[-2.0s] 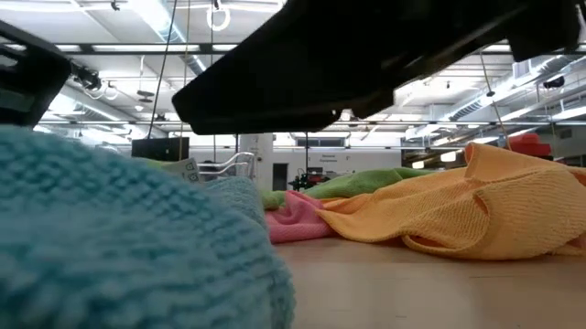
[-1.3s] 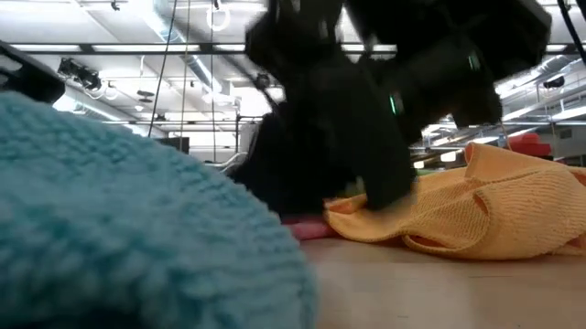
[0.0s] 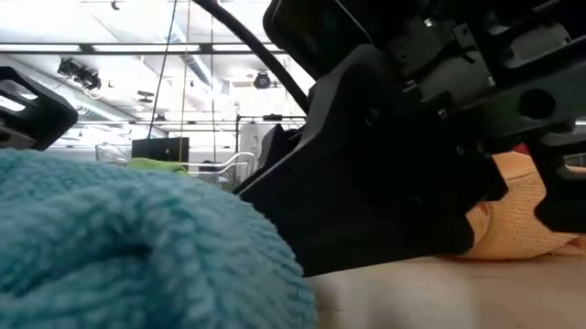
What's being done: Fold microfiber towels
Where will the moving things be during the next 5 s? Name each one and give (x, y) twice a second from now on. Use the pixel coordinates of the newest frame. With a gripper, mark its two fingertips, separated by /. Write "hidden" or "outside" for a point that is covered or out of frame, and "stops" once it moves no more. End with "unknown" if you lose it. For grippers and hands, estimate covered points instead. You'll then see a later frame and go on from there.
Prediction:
blue microfiber towel: (142, 245) (137, 224) (136, 219) (134, 218) (133, 196) (165, 187) (165, 187) (165, 187) (165, 190) (164, 198) (163, 206)
robot's left gripper: outside outside outside outside outside (92, 111)/(87, 107) (143, 119)/(142, 118) (162, 160)/(162, 160) (163, 172)/(163, 173) (165, 189)/(165, 190) (176, 187)/(175, 188)
robot's right gripper: (169, 307)/(175, 281) (150, 84)/(162, 104) (132, 133)/(147, 141) (141, 203)/(156, 203) (198, 55)/(191, 80) (289, 40)/(271, 62) (284, 44)/(271, 62) outside/(245, 21) (152, 43)/(167, 65) (142, 33)/(162, 55) (137, 93)/(160, 100)

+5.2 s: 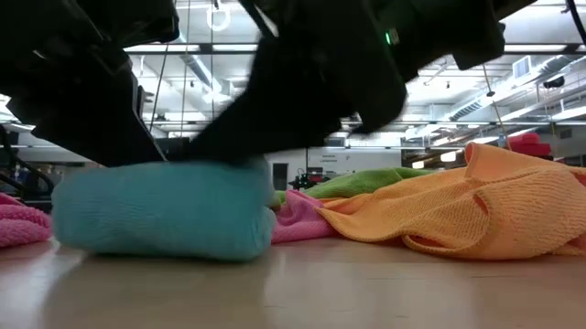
blue microfiber towel: (163, 209) (174, 218) (183, 212) (171, 217) (159, 222) (146, 227) (146, 210) (146, 218) (139, 229) (126, 238) (113, 229)
pink microfiber towel: (215, 219) (215, 219) (215, 219) (214, 220) (213, 221) (212, 221) (212, 221) (212, 221) (212, 223) (211, 233) (209, 239)
robot's left gripper: (172, 187)/(171, 188) (147, 223)/(147, 224) (126, 171)/(118, 172) (187, 165)/(185, 164) (140, 225)/(116, 240) (111, 227)/(68, 242) (119, 156)/(67, 149) (180, 196)/(166, 203) (157, 230)/(134, 243) (144, 230)/(81, 240) (112, 228)/outside
robot's right gripper: (173, 159)/(186, 153) (212, 211)/(222, 200) (224, 224)/(232, 211) (223, 223)/(231, 210) (223, 224)/(231, 212) (224, 101)/(229, 115) (220, 42)/(217, 70) (212, 27)/(213, 62) (224, 36)/(222, 68) (291, 22)/(268, 65) (281, 0)/(263, 49)

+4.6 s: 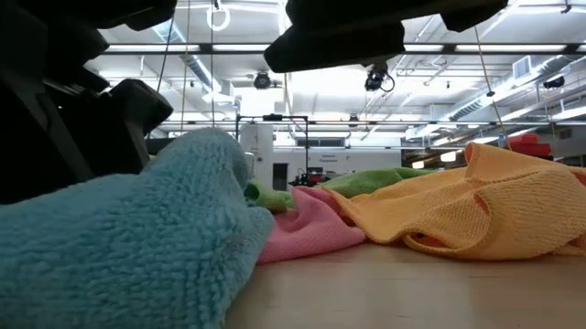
blue microfiber towel: (124, 239) (110, 227) (109, 214) (108, 206) (108, 206) (108, 206) (108, 206) (108, 206) (108, 206) (110, 210) (114, 220)
robot's left gripper: (141, 230)/(72, 242) (104, 225)/outside (138, 129)/(44, 115) (155, 128)/(83, 121) (159, 124)/(91, 113) (157, 121)/(91, 108) (181, 74)/(136, 38) (108, 71)/outside (106, 26)/outside (145, 1)/outside (185, 97)/(160, 34)
robot's right gripper: (294, 21)/(271, 62) outside/(254, 43) (261, 31)/(250, 57) (265, 41)/(254, 66) (264, 40)/(253, 65) (260, 33)/(251, 61) (319, 100)/(296, 106) (363, 60)/(308, 57) (401, 22)/outside outside outside

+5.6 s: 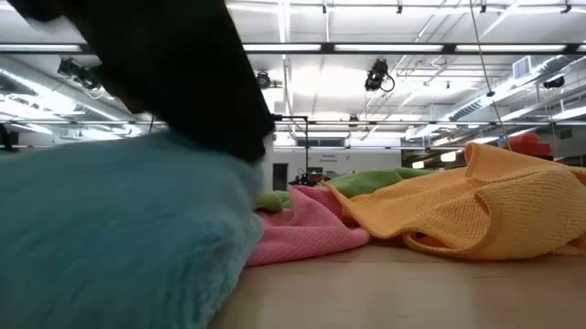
blue microfiber towel: (119, 233) (119, 222) (119, 218) (119, 218) (119, 218) (119, 216) (121, 221) (125, 228) (126, 228) (124, 228) (121, 225)
robot's left gripper: (248, 152)/(251, 126) (111, 24)/outside (83, 180)/(45, 174) (85, 176)/(49, 166) (87, 173)/(50, 162) (104, 49)/outside (94, 135)/(35, 121) (118, 229)/(94, 242) (115, 234)/(95, 248) (115, 235)/(96, 249) (109, 173)/(83, 176)
robot's right gripper: outside outside (393, 106)/(293, 56) (397, 106)/(285, 55) (406, 112)/(279, 54) (410, 107)/(282, 55) (344, 156)/(244, 67) (280, 203)/(199, 84) (240, 275)/(156, 151) (238, 308)/(149, 201) (216, 287)/(180, 242)

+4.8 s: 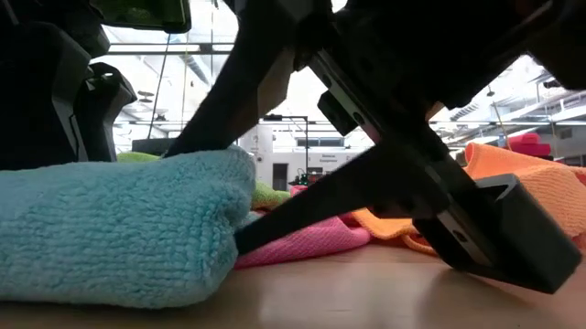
blue microfiber towel: (124, 228) (126, 201) (149, 161) (170, 148) (177, 132) (180, 122) (177, 118) (175, 115) (179, 125) (172, 115) (173, 97)
robot's left gripper: (118, 233)/(99, 246) (96, 87)/(36, 57) (126, 65)/outside (115, 85)/(50, 61) (188, 112)/(132, 103) (203, 158)/(178, 192) (199, 172)/(186, 196) (190, 185)/(173, 201) (180, 191)/(167, 201) (164, 168)/(157, 171) (168, 132)/(163, 136)
robot's right gripper: (226, 297)/(168, 226) (229, 253)/(214, 236) (235, 176)/(221, 168) (270, 136)/(257, 131) (256, 135)/(246, 133) (235, 97)/(229, 99) (232, 74)/(225, 77) (225, 45)/(217, 49) (237, 49)/(221, 56) (347, 88)/(286, 99) (406, 66)/(347, 78)

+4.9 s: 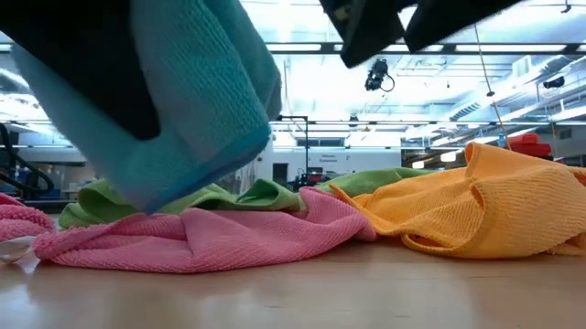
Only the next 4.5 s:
blue microfiber towel: (160, 96) (223, 101) (198, 60) (185, 52) (178, 64) (182, 85) (197, 110) (216, 127) (221, 145) (189, 154)
robot's left gripper: (160, 134)/(153, 137) (219, 139)/(213, 144) (201, 76)/(196, 78) (190, 70)/(187, 70) (176, 92)/(172, 94) (180, 93)/(174, 97) (195, 110)/(191, 113) (219, 132)/(215, 135) (224, 153)/(220, 155) (175, 167)/(172, 167)
robot's right gripper: (412, 43)/(349, 61) (338, 73)/(309, 75) (330, 71)/(307, 80) (346, 28)/(315, 47) (355, 57)/(325, 72) (367, 17)/(329, 40) (365, 15)/(327, 36) (359, 55)/(325, 68) (359, 76)/(328, 88) (355, 77)/(326, 88)

